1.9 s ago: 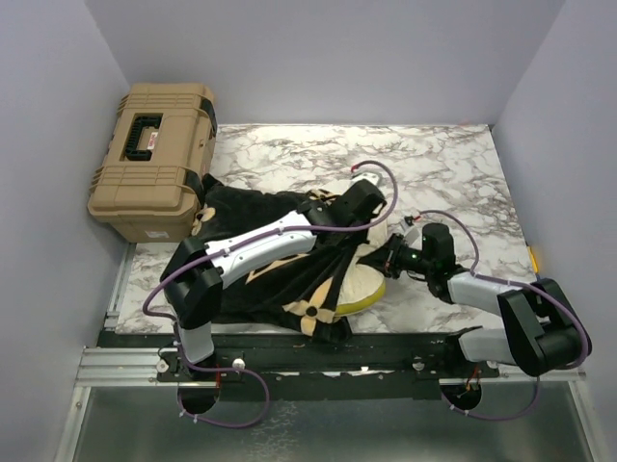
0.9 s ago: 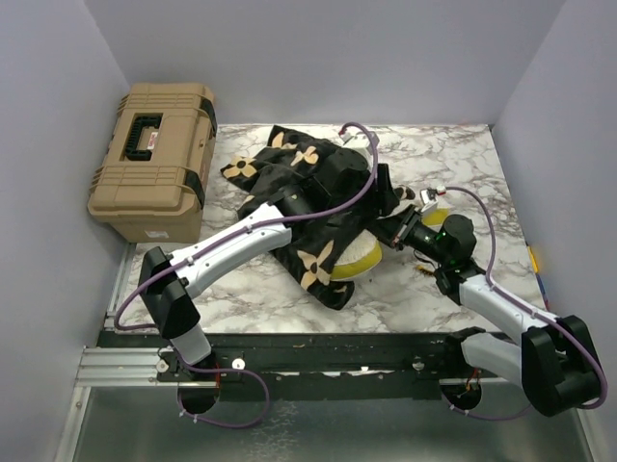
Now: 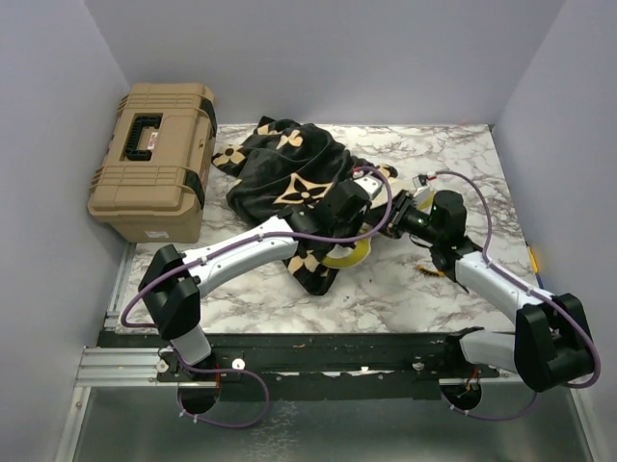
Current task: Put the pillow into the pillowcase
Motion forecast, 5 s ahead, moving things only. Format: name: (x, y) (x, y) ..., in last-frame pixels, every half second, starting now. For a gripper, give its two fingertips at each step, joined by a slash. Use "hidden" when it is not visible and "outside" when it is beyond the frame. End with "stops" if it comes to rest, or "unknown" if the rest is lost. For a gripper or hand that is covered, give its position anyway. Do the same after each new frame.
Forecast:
white and yellow pillow: (364, 214) (351, 187) (325, 137) (323, 136) (324, 152) (325, 174) (326, 200) (329, 200) (328, 196) (327, 177) (328, 123)
black flower-patterned pillowcase: (299, 193) (287, 190) (286, 171) (283, 174) (281, 186) (289, 197) (299, 210) (301, 210) (298, 205) (304, 194) (341, 161)
robot's left gripper: (355, 233)/(355, 233) (324, 181)/(324, 181) (289, 126)/(289, 126) (290, 133)/(290, 133) (291, 154)/(291, 154) (284, 173)/(284, 173) (293, 193)/(293, 193) (299, 194)/(299, 194) (299, 192)/(299, 192) (302, 185)/(302, 185) (342, 171)/(342, 171)
robot's right gripper: (357, 215)/(359, 218) (371, 190)/(389, 198) (347, 228)/(357, 246) (348, 190)/(352, 206) (352, 168)/(352, 168) (407, 167)/(407, 167) (410, 206)/(426, 224) (362, 260)/(378, 277) (347, 236)/(351, 241) (354, 158)/(354, 158) (308, 107)/(308, 107)

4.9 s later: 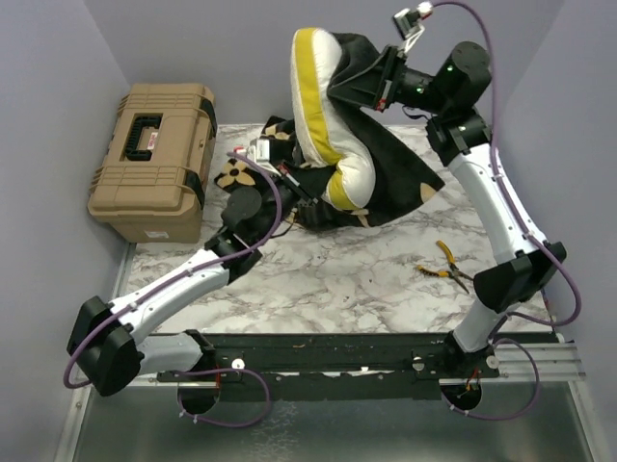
white and yellow pillow: (330, 123) (319, 123) (308, 158) (274, 207) (276, 231) (286, 206) (298, 179) (292, 190) (284, 209) (286, 207) (287, 194)
black flower-patterned pillowcase: (345, 162) (325, 160) (313, 164) (306, 185) (305, 193) (307, 181) (307, 171) (297, 169) (291, 175) (293, 175) (299, 176)
robot's left gripper: (332, 165)/(332, 165) (365, 135)/(365, 135) (355, 181)/(358, 181) (285, 239)/(296, 229) (282, 243)/(285, 239) (304, 197)/(304, 197) (317, 160)/(317, 160) (305, 178)/(305, 178) (293, 213)/(293, 213) (295, 214)/(295, 214) (295, 204)/(296, 204)
robot's right gripper: (328, 93)/(328, 93) (299, 108)/(299, 108) (324, 136)/(324, 135) (324, 169)/(324, 169) (316, 175)/(316, 175) (298, 191)/(297, 191) (275, 225)/(274, 224) (298, 190)/(302, 179) (299, 190)/(323, 186) (292, 196)/(295, 196) (292, 179)/(293, 179)

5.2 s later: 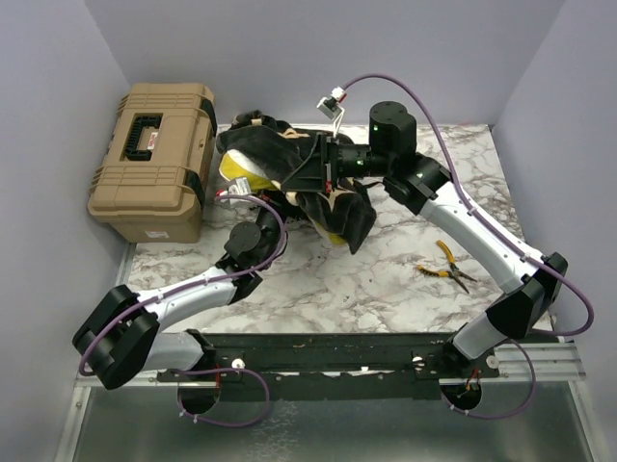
white and yellow pillow: (287, 189) (287, 178) (308, 138) hidden hidden hidden hidden hidden hidden hidden hidden
black flower-patterned pillowcase: (301, 176) (298, 172) (317, 139) (339, 149) (343, 186) (336, 196) (314, 189) (275, 165) (283, 191) (263, 216) (276, 212)
robot's left gripper: (302, 180)/(303, 180) (300, 164)/(300, 164) (322, 120)/(323, 120) (355, 128)/(356, 128) (350, 159)/(351, 159) (355, 187)/(355, 187) (328, 167)/(328, 167) (276, 75)/(277, 75) (300, 162)/(300, 162) (252, 206)/(253, 206) (281, 231)/(282, 231)
robot's right gripper: (281, 188)/(281, 188) (269, 180)/(269, 179) (272, 160)/(272, 160) (292, 156)/(292, 155) (241, 213)/(241, 212) (223, 215)/(224, 215) (226, 189)/(226, 189) (245, 187)/(245, 186) (267, 218)/(273, 201) (298, 188)/(320, 168) (340, 226)/(363, 234)

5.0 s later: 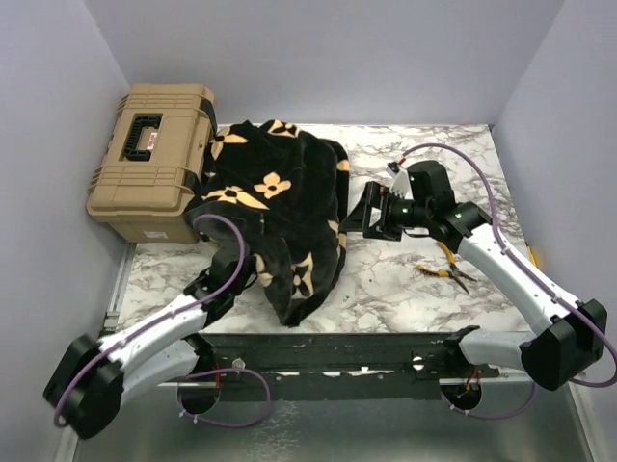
black flower-patterned pillowcase: (276, 212) (308, 179) (305, 193) (293, 215) (290, 222) (302, 206) (313, 191) (313, 191) (312, 197) (307, 221) (307, 221)
robot's left gripper: (280, 231)/(281, 231) (337, 193)/(337, 193) (309, 249)/(334, 237) (250, 318)/(281, 305) (254, 333)/(287, 324) (266, 322)/(298, 318) (269, 330)/(301, 328) (300, 261)/(328, 265) (298, 226)/(327, 229) (271, 199)/(305, 196) (250, 192)/(282, 184)
robot's right gripper: (340, 226)/(363, 234) (355, 222)/(380, 227) (355, 215)/(381, 218) (345, 223)/(370, 225) (333, 231)/(352, 235) (358, 186)/(359, 186) (365, 191)/(387, 196) (332, 249)/(349, 249) (329, 254)/(330, 254) (316, 316)/(323, 298) (333, 251)/(354, 247)

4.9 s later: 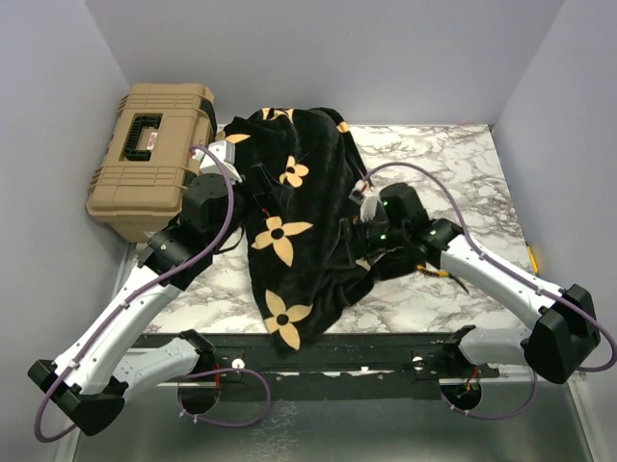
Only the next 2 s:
robot's left gripper: (256, 195)/(289, 189) (231, 212)/(261, 205) (201, 215)/(234, 207) (194, 220)/(226, 213) (194, 222)/(225, 216)
robot's right gripper: (325, 264)/(342, 258) (377, 231)/(407, 234) (411, 228)/(446, 236) (438, 233)/(471, 243) (437, 210)/(470, 217)

